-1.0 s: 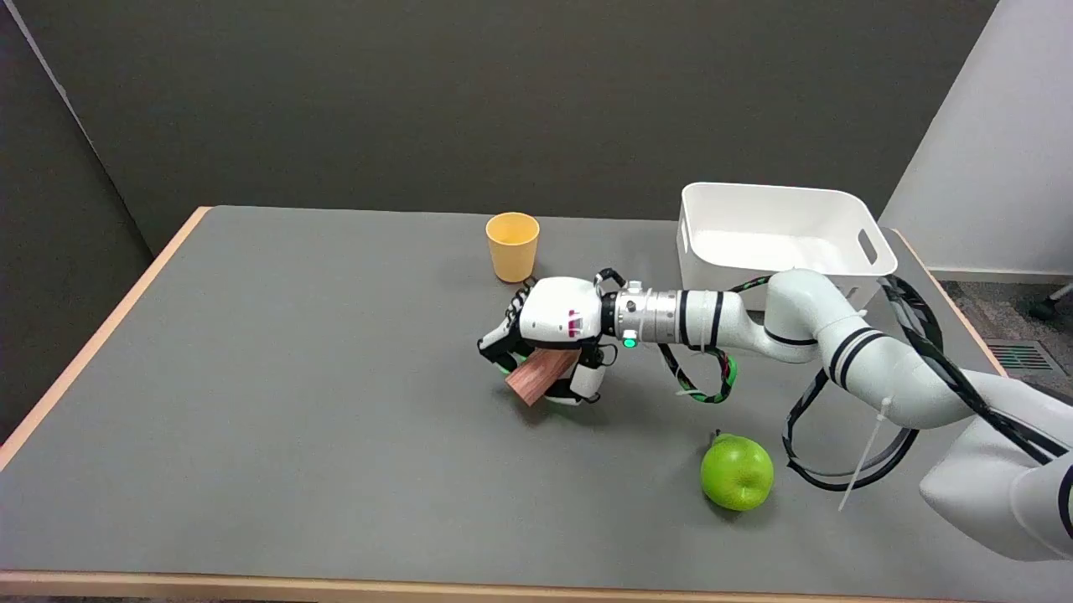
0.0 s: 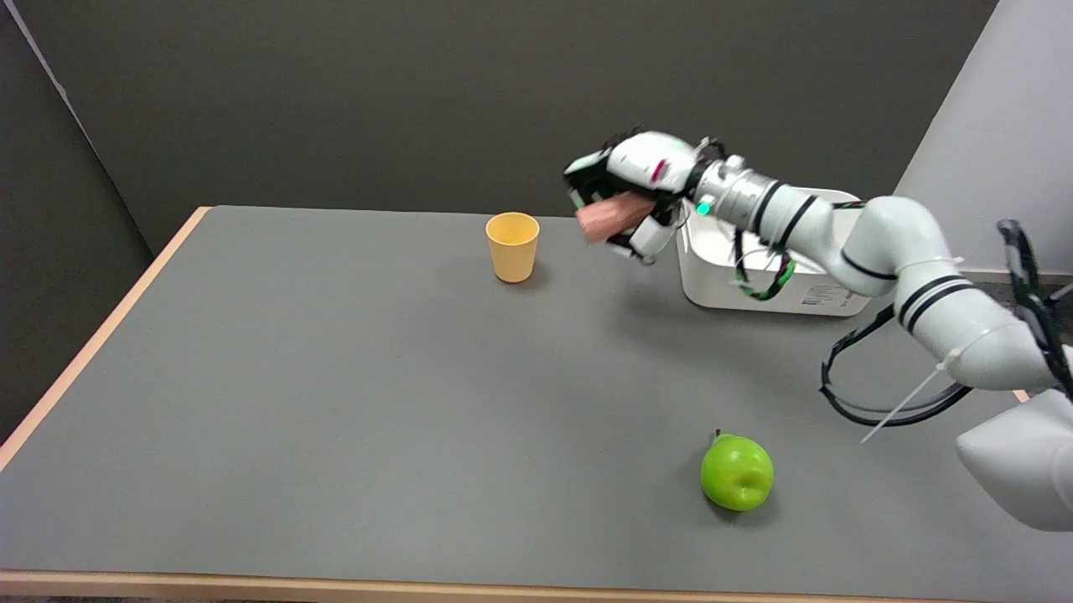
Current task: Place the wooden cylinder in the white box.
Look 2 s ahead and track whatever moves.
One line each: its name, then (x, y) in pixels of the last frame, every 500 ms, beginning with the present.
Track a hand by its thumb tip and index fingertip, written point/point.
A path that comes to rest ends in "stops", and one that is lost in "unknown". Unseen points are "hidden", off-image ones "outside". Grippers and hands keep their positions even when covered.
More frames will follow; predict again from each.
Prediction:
wooden cylinder: (615, 213) (706, 173) (782, 187) (821, 248) (862, 260)
robot hand: (614, 245)/(577, 201) (694, 199)/(675, 154) (771, 206)/(763, 160) (797, 232)/(807, 186) (771, 208)/(788, 166)

